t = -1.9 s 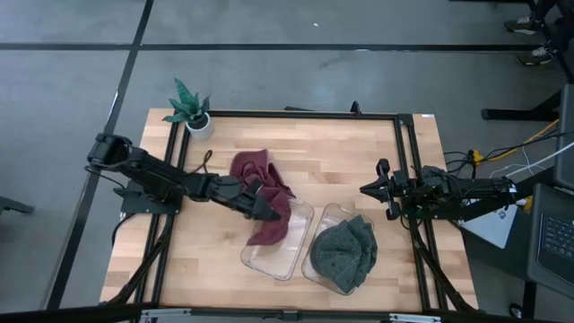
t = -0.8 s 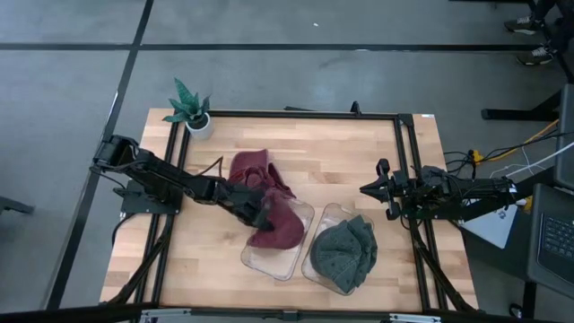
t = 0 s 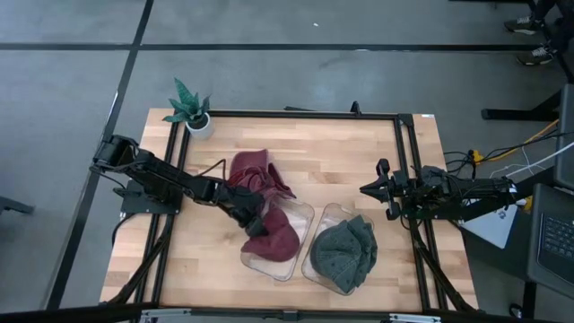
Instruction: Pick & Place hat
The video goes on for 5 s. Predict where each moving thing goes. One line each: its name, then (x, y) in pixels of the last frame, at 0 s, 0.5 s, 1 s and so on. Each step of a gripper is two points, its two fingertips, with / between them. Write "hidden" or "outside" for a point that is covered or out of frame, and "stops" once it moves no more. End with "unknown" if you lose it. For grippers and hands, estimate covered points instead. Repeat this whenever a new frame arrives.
robot's left gripper: (267, 232)/(268, 234) (269, 228)/(271, 233) (257, 209)/(260, 217) (249, 193)/(247, 204) (247, 191)/(245, 202) (247, 192)/(245, 202) (250, 180)/(249, 189) (247, 182)/(247, 184) (245, 190)/(245, 190) (245, 184)/(245, 184) (250, 174)/(250, 174)

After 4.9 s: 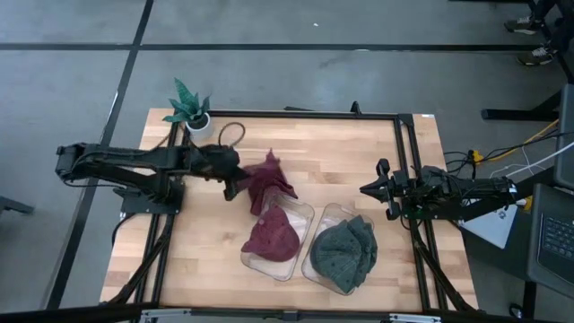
maroon cap: (254, 175) (247, 178) (244, 181) (234, 195) (233, 197) (231, 195) (230, 192) (231, 188) (234, 186) (229, 178) (234, 176)
robot's left gripper: (249, 176)/(249, 176) (253, 165)/(253, 165) (242, 172)/(242, 172) (226, 195)/(226, 195) (222, 201)/(223, 201) (211, 199)/(216, 199) (212, 189)/(218, 188) (212, 182)/(216, 182) (222, 179)/(222, 179) (225, 167)/(225, 167) (230, 162)/(230, 162)

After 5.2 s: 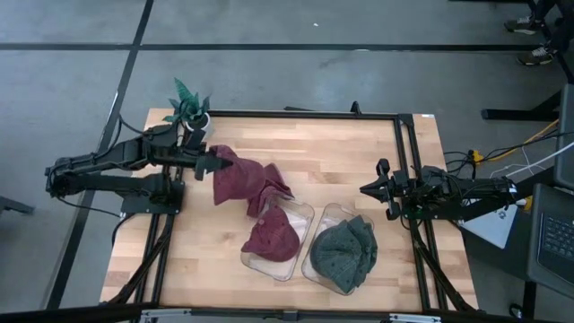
maroon cap: (237, 176) (242, 185) (253, 200) (266, 216) (275, 227) (277, 229) (272, 228) stops
robot's left gripper: (232, 163)/(232, 163) (238, 173)/(238, 173) (250, 193)/(250, 193) (266, 215)/(266, 215) (280, 231)/(280, 231) (281, 237)/(281, 237) (267, 226)/(267, 226) (278, 241)/(278, 241) (276, 232)/(276, 232) (271, 226)/(271, 226) (267, 223)/(267, 224)

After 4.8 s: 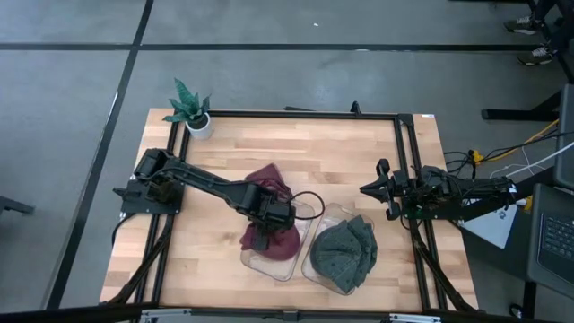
maroon cap: (267, 188) (266, 188) (266, 188) (266, 188) (266, 188) (266, 188) (266, 188) (266, 188) (270, 185) (273, 176) (274, 155)
robot's left gripper: (271, 225)/(271, 225) (264, 216)/(263, 221) (266, 209)/(263, 222) (265, 195)/(263, 209) (250, 169)/(252, 183) (244, 180)/(241, 193) (247, 187)/(241, 196) (249, 193)/(241, 202) (259, 188)/(253, 197) (257, 187)/(257, 187) (260, 171)/(260, 171)

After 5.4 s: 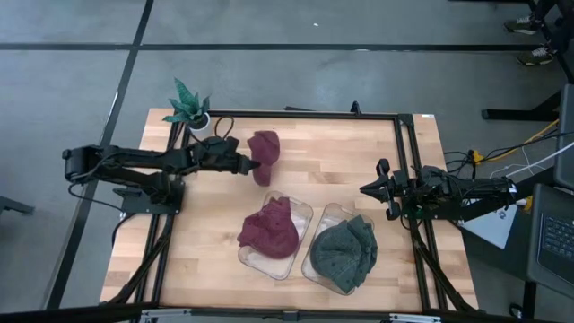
maroon cap: (264, 155) (258, 158) (254, 160) (250, 163) (248, 165) stops
robot's left gripper: (260, 165)/(260, 165) (253, 169)/(254, 169) (239, 175)/(243, 175) (238, 185)/(244, 187) (241, 189)/(243, 195) (231, 160)/(233, 172) (227, 159)/(230, 170) (221, 157)/(227, 166) (222, 155)/(229, 163) (227, 155)/(234, 162) (232, 162)/(233, 163)

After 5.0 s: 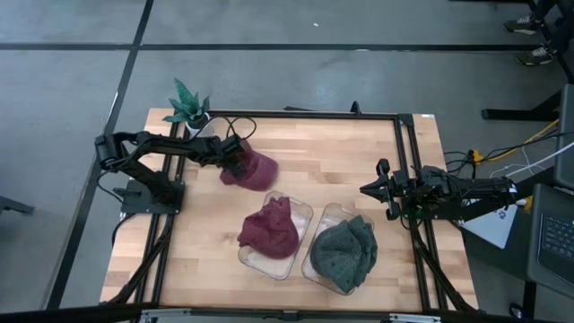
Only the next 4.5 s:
maroon cap: (250, 168) (254, 171) (257, 172) (258, 171) (253, 164) (253, 154) (255, 158) (255, 165) (265, 190) (276, 218)
robot's left gripper: (232, 162)/(233, 163) (232, 166)/(233, 166) (237, 164)/(237, 165) (237, 158)/(238, 158) (243, 151)/(243, 151) (246, 143)/(246, 143) (245, 136)/(245, 136) (246, 150)/(246, 151) (255, 171)/(255, 171) (271, 205)/(271, 206)

